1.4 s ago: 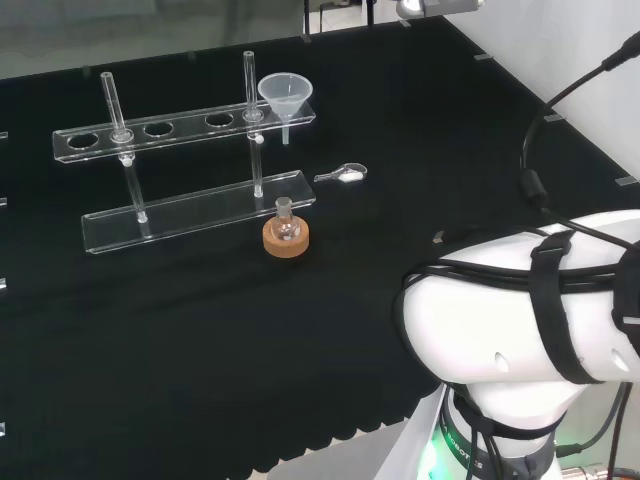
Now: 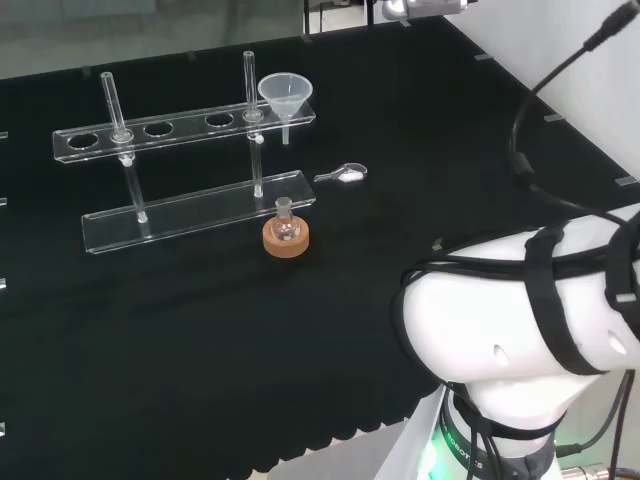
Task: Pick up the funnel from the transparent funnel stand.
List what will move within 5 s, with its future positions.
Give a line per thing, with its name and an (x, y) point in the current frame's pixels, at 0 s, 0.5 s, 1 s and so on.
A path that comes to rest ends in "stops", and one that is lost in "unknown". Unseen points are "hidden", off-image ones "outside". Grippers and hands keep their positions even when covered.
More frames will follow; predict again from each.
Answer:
robot's hand: outside outside outside (274, 21) (265, 45) (269, 68) (264, 78) (264, 86) (265, 94) (260, 95) (271, 92)

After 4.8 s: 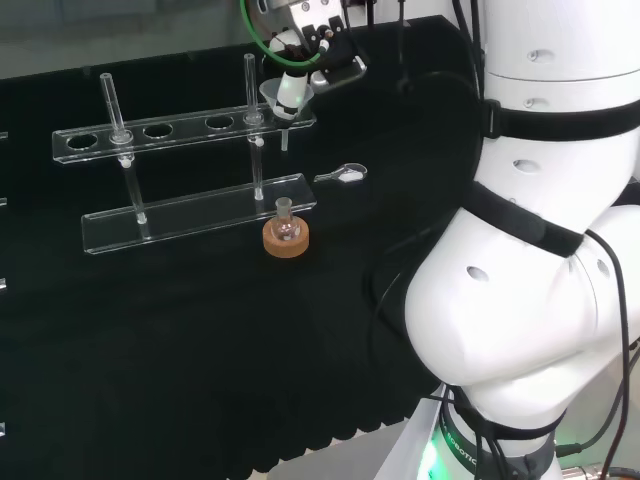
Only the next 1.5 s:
robot's hand: (265, 92) (273, 93) (273, 95) (284, 98)

